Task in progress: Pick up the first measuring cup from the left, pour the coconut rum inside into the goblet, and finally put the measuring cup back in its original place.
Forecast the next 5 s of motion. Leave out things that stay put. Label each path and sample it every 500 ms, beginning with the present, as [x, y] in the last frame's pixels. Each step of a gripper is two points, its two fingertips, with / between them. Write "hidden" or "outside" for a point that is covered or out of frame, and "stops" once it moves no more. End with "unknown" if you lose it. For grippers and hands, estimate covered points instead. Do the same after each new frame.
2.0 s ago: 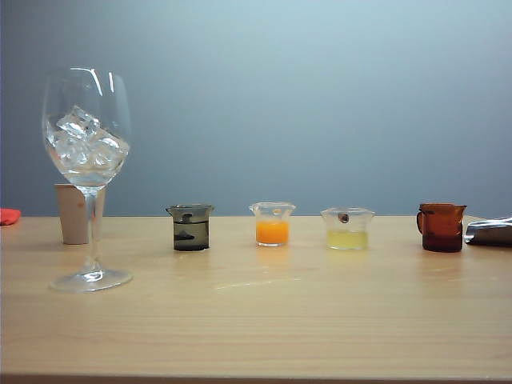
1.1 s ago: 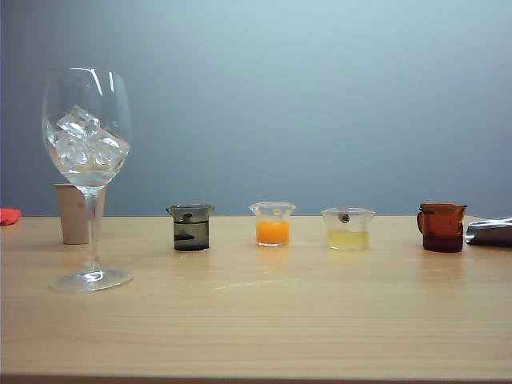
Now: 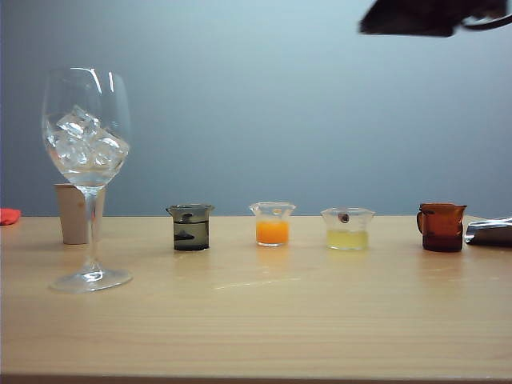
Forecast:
robot's right gripper: [362, 24]/[365, 25] [272, 138]/[275, 138] [196, 190]/[252, 199] [164, 203]/[219, 211] [158, 227]/[212, 231] [158, 227]/[210, 232] [160, 230]/[212, 235] [157, 224]/[209, 228] [161, 230]/[207, 234] [161, 229]/[207, 233] [160, 222]/[206, 227]

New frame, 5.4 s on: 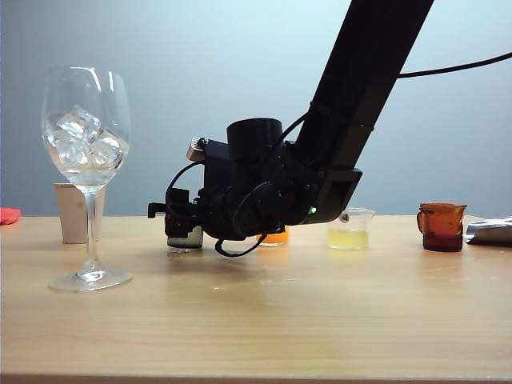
smoky gray measuring cup: [185, 225] [185, 224] [185, 194] [185, 151] [185, 95] [176, 48] [163, 26] [140, 29] [135, 36] [135, 41] [130, 42]
robot's right gripper: [169, 222]/[199, 225] [169, 221]/[199, 224] [169, 192]/[199, 196] [167, 147]/[196, 154] [170, 81]/[199, 91] [160, 37]/[189, 49] [142, 18]/[173, 30] [119, 22]/[150, 29] [117, 36]/[147, 37] [118, 40]/[145, 36] [110, 40]/[136, 33]

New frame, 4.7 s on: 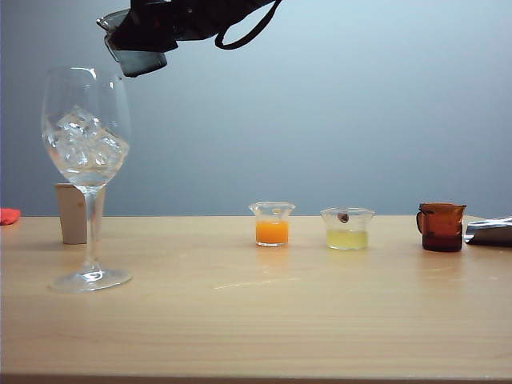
smoky gray measuring cup: [134, 42] [127, 42] [118, 42] [118, 42] [119, 42] [119, 42] [120, 42] [121, 41] [119, 38] [118, 35] [116, 34]
robot's right gripper: [114, 40]/[140, 35] [102, 38]/[128, 30] [99, 44]/[122, 31] [104, 48]/[123, 30] [105, 50]/[122, 29] [108, 52]/[122, 28] [109, 53]/[122, 27] [112, 53]/[124, 25] [113, 53]/[122, 23] [114, 53]/[120, 20] [113, 54]/[115, 17]

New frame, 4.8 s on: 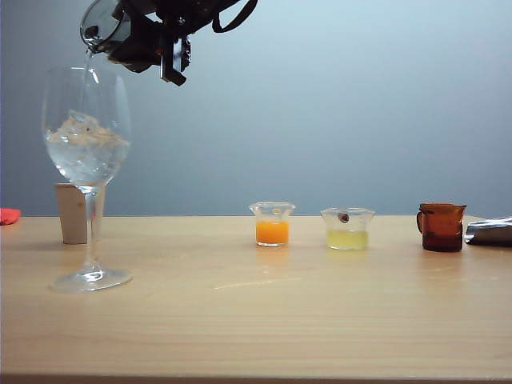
smoky gray measuring cup: [117, 34] [115, 33] [113, 33] [111, 33] [110, 33] [110, 32] [150, 17] [205, 50] [207, 121] [202, 177] [190, 200]
robot's right gripper: [113, 54]/[116, 18] [114, 54]/[114, 16] [111, 54]/[109, 14] [109, 53]/[102, 10] [112, 53]/[100, 10] [112, 53]/[100, 10] [132, 32]/[147, 5] [195, 42]/[222, 35] [201, 118]/[232, 116] [189, 181]/[221, 178] [170, 185]/[202, 183]

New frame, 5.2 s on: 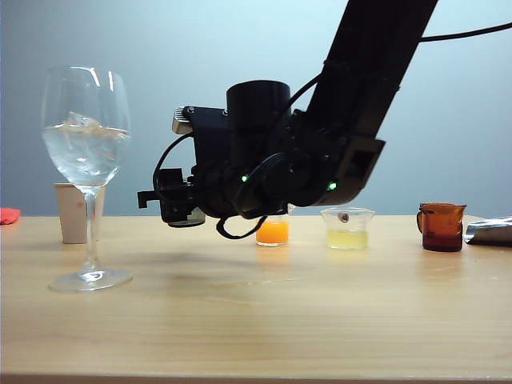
smoky gray measuring cup: [184, 203] [180, 208] [180, 223] [188, 227] [184, 228] stops
robot's right gripper: [166, 199]/[199, 197] [162, 206]/[193, 204] [162, 220]/[193, 216] [171, 225]/[202, 221] [166, 226]/[196, 222] [154, 226]/[207, 223] [147, 226]/[201, 224] [158, 228]/[210, 223] [186, 207]/[238, 204] outside outside

